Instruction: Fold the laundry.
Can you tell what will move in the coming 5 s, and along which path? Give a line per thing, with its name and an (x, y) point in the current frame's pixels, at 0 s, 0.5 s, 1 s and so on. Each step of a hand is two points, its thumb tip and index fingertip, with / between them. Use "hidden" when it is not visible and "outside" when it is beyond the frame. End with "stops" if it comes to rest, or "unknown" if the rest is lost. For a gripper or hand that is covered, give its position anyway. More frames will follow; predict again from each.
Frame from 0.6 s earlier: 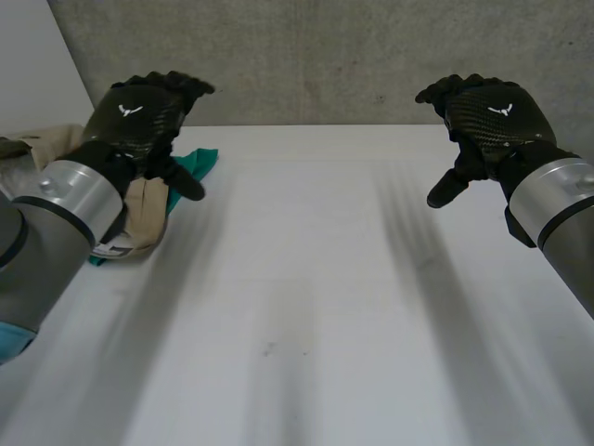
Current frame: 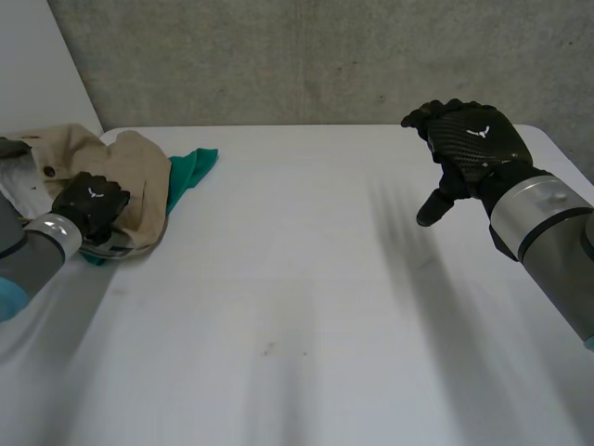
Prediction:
khaki shorts: (87, 188) (176, 229) (264, 270) (297, 273) (297, 273) (306, 266) (324, 262) (337, 261) stops
left robot hand: (108, 236)/(127, 195) (196, 214)/(220, 147) (285, 193)/(313, 98) (235, 206)/(260, 120) (168, 231)/(192, 172) (157, 219)/(182, 168) (178, 232)/(207, 172) (219, 250)/(248, 179) (228, 212)/(255, 150) (212, 188)/(238, 133) (244, 210)/(258, 172)
right robot hand: (421, 221)/(404, 124) (445, 209)/(432, 112) (469, 197)/(460, 101) (419, 281)/(386, 190) (337, 381)/(285, 290) (324, 337)/(287, 281) (367, 270)/(346, 242) (417, 249)/(394, 222) (397, 268)/(368, 238) (388, 277)/(361, 247) (389, 281)/(363, 253)

